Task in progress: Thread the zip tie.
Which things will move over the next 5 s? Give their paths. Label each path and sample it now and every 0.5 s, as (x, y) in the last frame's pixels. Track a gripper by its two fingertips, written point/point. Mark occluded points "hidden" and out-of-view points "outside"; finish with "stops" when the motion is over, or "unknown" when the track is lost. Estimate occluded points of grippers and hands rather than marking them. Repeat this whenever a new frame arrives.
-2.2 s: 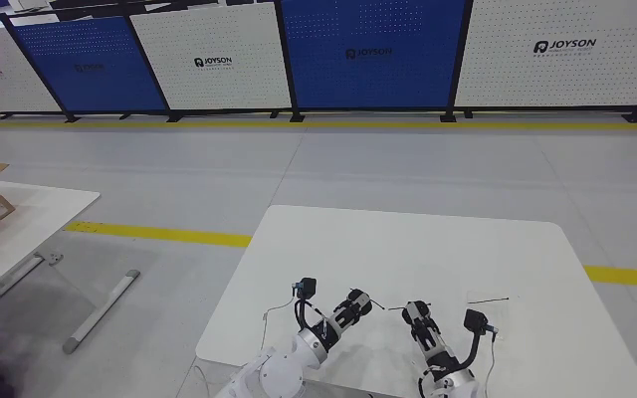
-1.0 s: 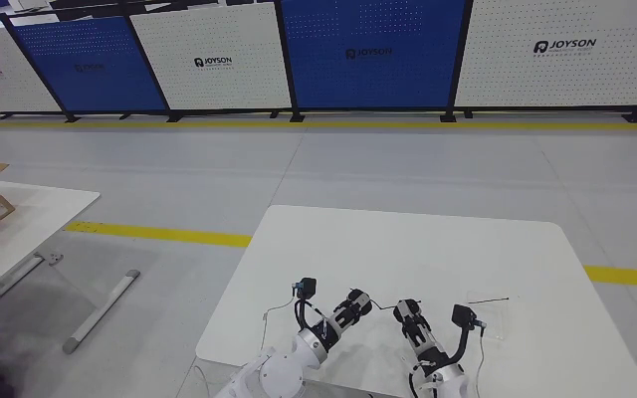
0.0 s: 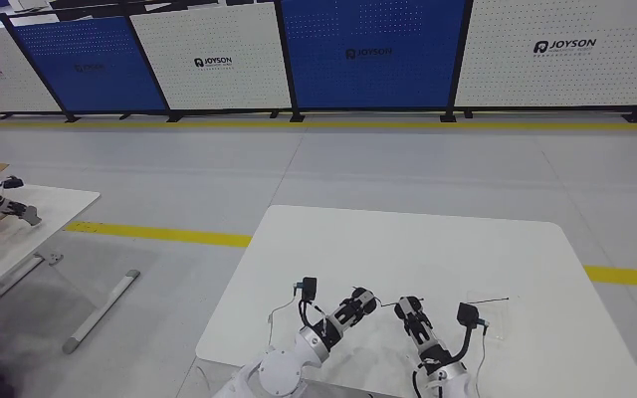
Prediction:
robot's left gripper: (373, 289)/(373, 289) (371, 287)/(371, 287) (371, 286)/(371, 286) (371, 294)/(375, 290) (378, 300)/(383, 296) stops

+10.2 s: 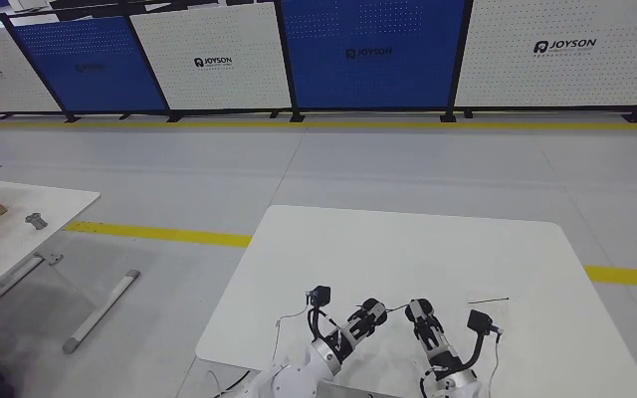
black zip tie: (374, 308) (372, 306) (367, 294) (365, 291) (370, 293) (374, 292) (378, 295) stops
black zip tie: (403, 306) (402, 303) (401, 287) (399, 282) (405, 285) (408, 284) (413, 287) (415, 292) (412, 297) (405, 298) (402, 299)
gray metal fitting: (36, 221) (36, 221) (36, 221) (36, 221) (36, 221) (36, 221) (36, 221) (36, 221) (36, 215) (28, 195) hidden
robot's left gripper: (385, 301)/(385, 301) (381, 298)/(381, 297) (376, 285)/(376, 285) (374, 282)/(374, 281) (379, 283)/(379, 283) (383, 284)/(383, 283) (386, 286)/(386, 286) stops
robot's right gripper: (411, 298)/(411, 299) (407, 297)/(412, 300) (418, 303)/(433, 313) (399, 310)/(438, 312) (393, 312)/(438, 305) (392, 309)/(443, 302) (388, 302)/(420, 295) (388, 299)/(407, 294) (396, 296)/(403, 294) (396, 298)/(397, 298) (394, 298)/(394, 298)

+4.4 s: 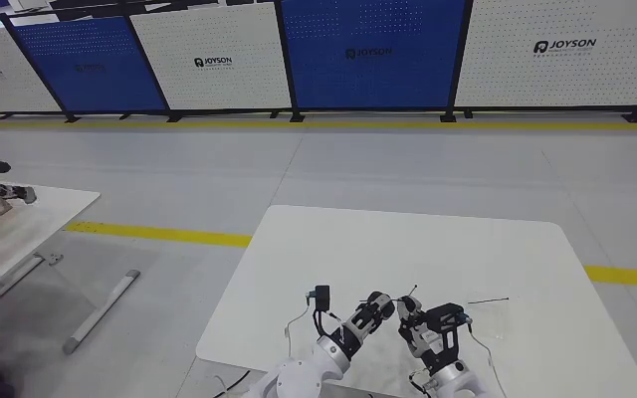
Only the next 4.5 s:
black zip tie: (380, 299) (379, 299) (378, 299) (376, 298) (373, 301) (368, 305) (357, 298) (353, 292) (348, 284) (338, 270)
black zip tie: (406, 298) (402, 298) (399, 299) (395, 303) (393, 307) (390, 311) (379, 302) (371, 297) (363, 289) (351, 274)
robot's left gripper: (389, 291)/(389, 291) (389, 290)/(389, 290) (388, 289)/(388, 289) (386, 288)/(386, 288) (381, 292)/(381, 292) (377, 298)/(377, 298) (360, 286)/(360, 286) (360, 283)/(360, 282) (352, 276)/(352, 276) (345, 261)/(345, 260)
robot's right gripper: (398, 297)/(398, 297) (394, 298)/(394, 298) (394, 299)/(394, 299) (396, 299)/(396, 299) (396, 299)/(396, 299) (395, 299)/(395, 299) (399, 307)/(435, 297) (426, 317)/(465, 307) (447, 309)/(480, 305) (524, 309)/(540, 317)

